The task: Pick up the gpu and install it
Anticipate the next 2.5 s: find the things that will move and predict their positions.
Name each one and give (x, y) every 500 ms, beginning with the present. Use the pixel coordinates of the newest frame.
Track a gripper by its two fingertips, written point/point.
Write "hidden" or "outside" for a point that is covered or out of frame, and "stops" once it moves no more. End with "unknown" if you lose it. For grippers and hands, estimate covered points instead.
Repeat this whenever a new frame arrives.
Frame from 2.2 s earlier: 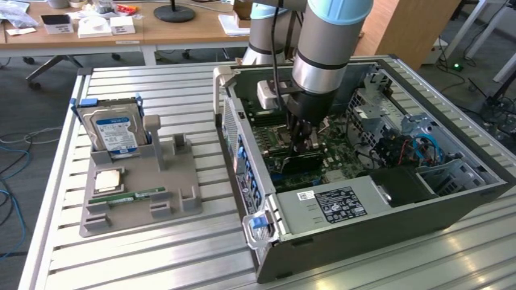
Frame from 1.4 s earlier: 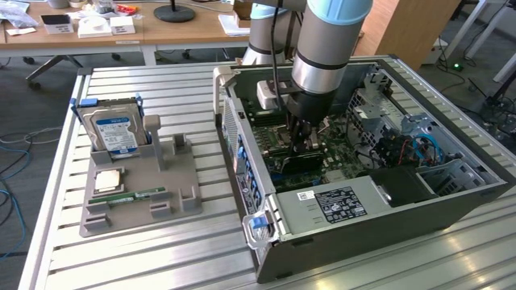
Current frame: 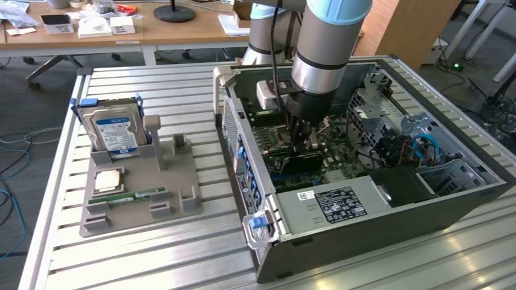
gripper: (293, 154)/(293, 154) (294, 152)/(294, 153) (295, 151)/(295, 151) (296, 149)/(296, 149) (298, 145)/(298, 145) (299, 142)/(299, 142)

